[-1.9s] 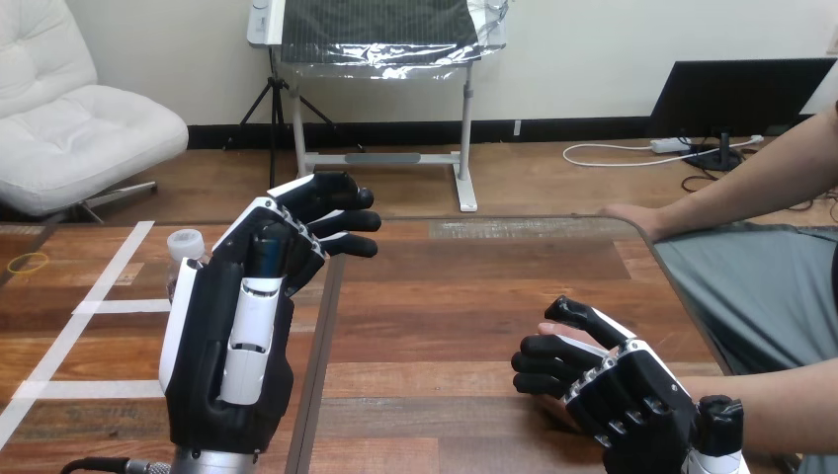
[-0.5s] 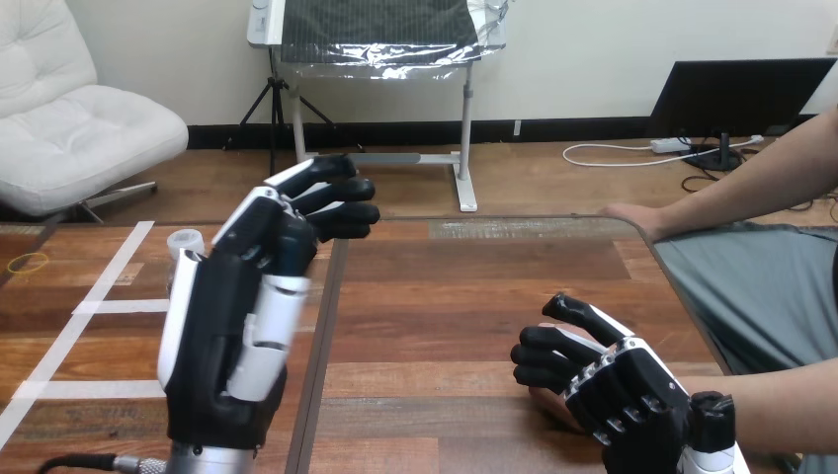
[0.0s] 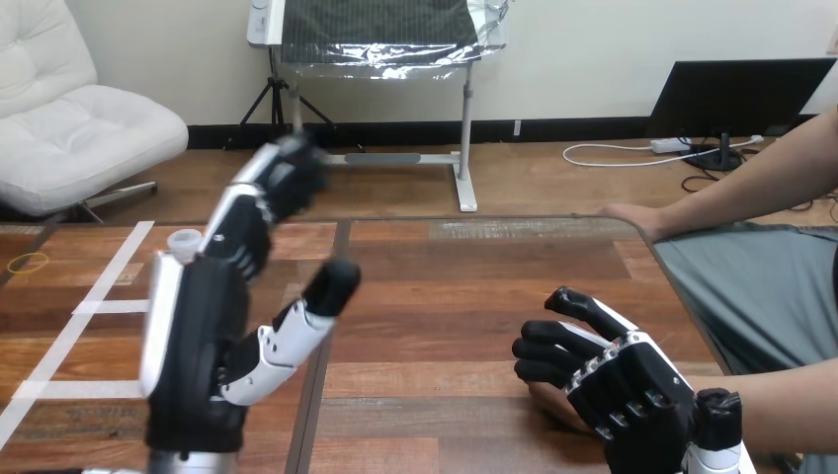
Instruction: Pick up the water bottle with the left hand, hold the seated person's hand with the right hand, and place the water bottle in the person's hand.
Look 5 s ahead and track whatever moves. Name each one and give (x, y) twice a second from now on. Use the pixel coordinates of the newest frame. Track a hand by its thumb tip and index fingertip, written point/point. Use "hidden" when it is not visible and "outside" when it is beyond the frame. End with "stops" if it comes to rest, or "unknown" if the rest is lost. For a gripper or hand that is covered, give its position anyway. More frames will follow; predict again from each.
left robot hand: (348, 267)/(312, 144) (384, 297)/(232, 107) (364, 301)/(194, 110) (321, 304)/(140, 128) (263, 308)/(75, 155) (219, 305)/(35, 175) (209, 285)/(41, 170) (216, 276)/(56, 177) (226, 276)/(77, 191) (239, 275)/(104, 202) (251, 270)/(124, 198)
right robot hand: (717, 395)/(549, 301) (717, 394)/(549, 301) (715, 393)/(546, 302) (711, 393)/(542, 305) (706, 393)/(537, 309) (704, 393)/(534, 314) (699, 392)/(529, 317) stops

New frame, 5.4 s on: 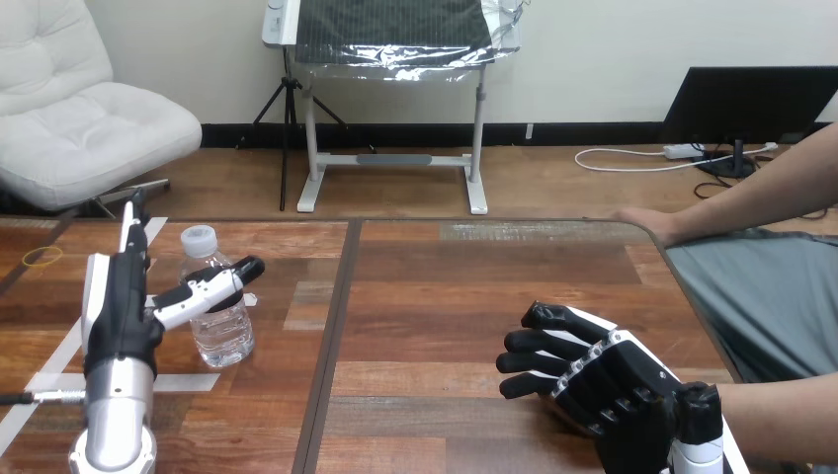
left robot hand: (259, 264)/(139, 192) (260, 254)/(144, 188) (263, 251)/(149, 190) (264, 252)/(151, 194) (266, 251)/(155, 197) (266, 257)/(158, 209) (266, 270)/(158, 225) (266, 282)/(158, 240) (266, 281)/(159, 244) (267, 281)/(161, 247) (269, 281)/(164, 249)

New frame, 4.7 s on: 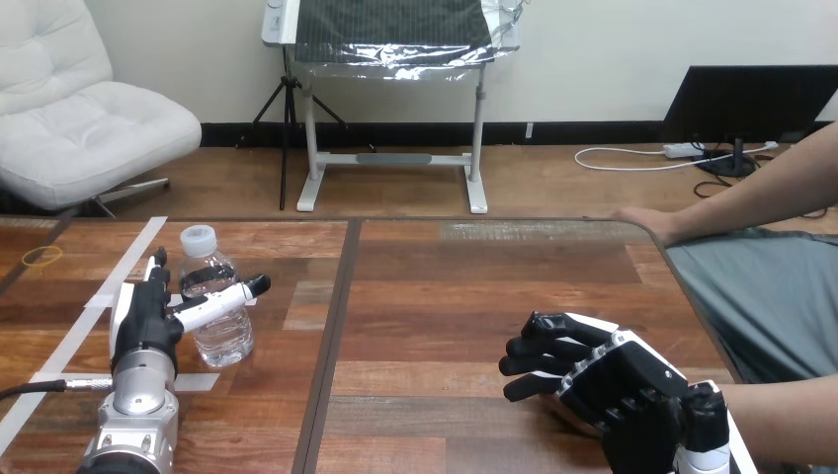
left robot hand: (267, 282)/(162, 249) (270, 281)/(166, 250) (274, 280)/(169, 251) (275, 280)/(173, 252) (276, 280)/(178, 252) (277, 281)/(181, 253) (278, 286)/(187, 257) (278, 291)/(200, 265) (274, 288)/(214, 270) (273, 283)/(225, 271) (274, 275)/(231, 264)

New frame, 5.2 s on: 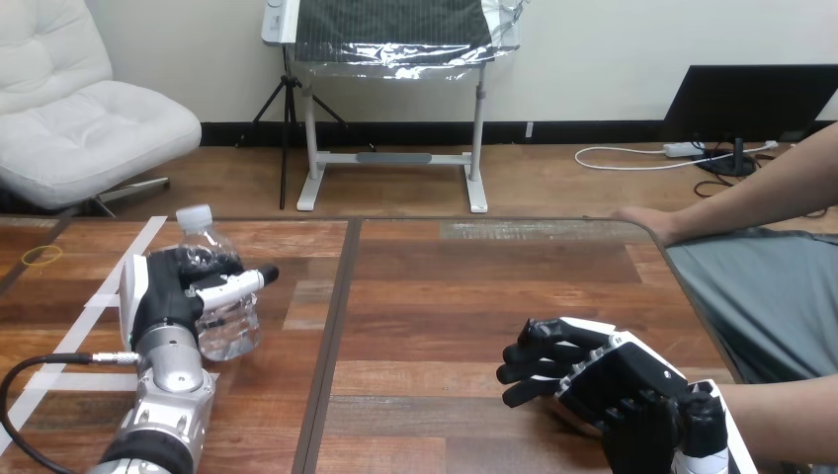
clear plastic water bottle: (216, 285) (220, 271) (224, 288) (238, 359) (237, 364) (237, 384) (234, 374) (232, 339) (230, 288) (233, 269) (234, 270)
left robot hand: (275, 271)/(233, 262) (280, 259)/(233, 245) (288, 275)/(242, 258) (304, 340)/(258, 322) (305, 343)/(257, 327) (310, 360)/(263, 340) (311, 351)/(261, 331) (313, 318)/(259, 296) (318, 267)/(264, 244) (323, 247)/(271, 227) (323, 248)/(271, 227)
right robot hand: (699, 389)/(522, 334) (686, 393)/(530, 325) (673, 357)/(588, 284) (656, 343)/(619, 263) (635, 355)/(618, 272) (644, 390)/(643, 287) (664, 407)/(666, 304) (680, 415)/(678, 309) (700, 396)/(700, 291) (713, 394)/(711, 280) (710, 408)/(697, 290)

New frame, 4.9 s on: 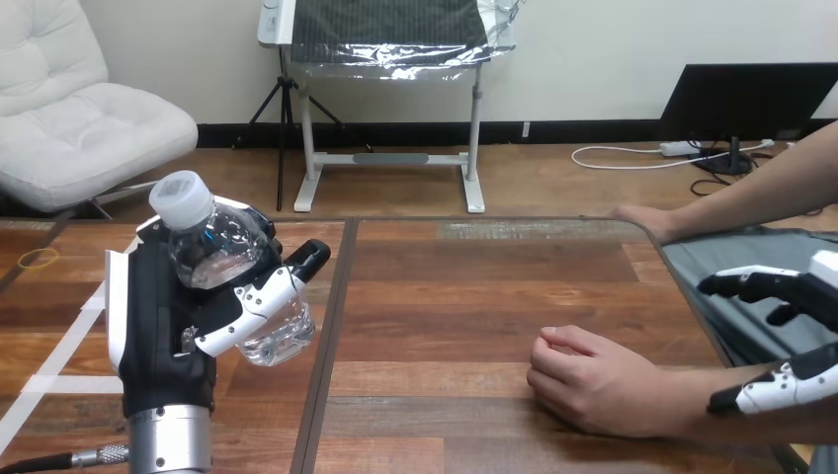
right robot hand: (711, 406)/(700, 287) (704, 419)/(683, 304) (697, 431)/(665, 322) (692, 441)/(654, 335) (691, 447)/(651, 342) (691, 453)/(648, 349) (689, 457)/(648, 355) (686, 458)/(652, 360) (681, 456)/(659, 365) (682, 453)/(661, 365) (680, 446)/(660, 362)

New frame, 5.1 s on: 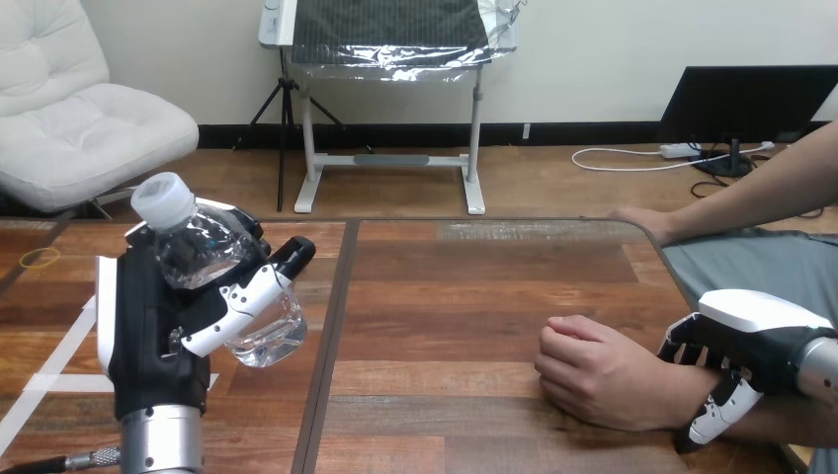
right robot hand: (680, 445)/(660, 361) (680, 445)/(659, 360) (682, 441)/(661, 360) (681, 440)/(666, 363) (680, 438)/(670, 363) (680, 437)/(673, 362) (683, 434)/(678, 361) (687, 435)/(683, 362) (692, 442)/(690, 366) (697, 451)/(694, 371) (700, 457)/(697, 375)

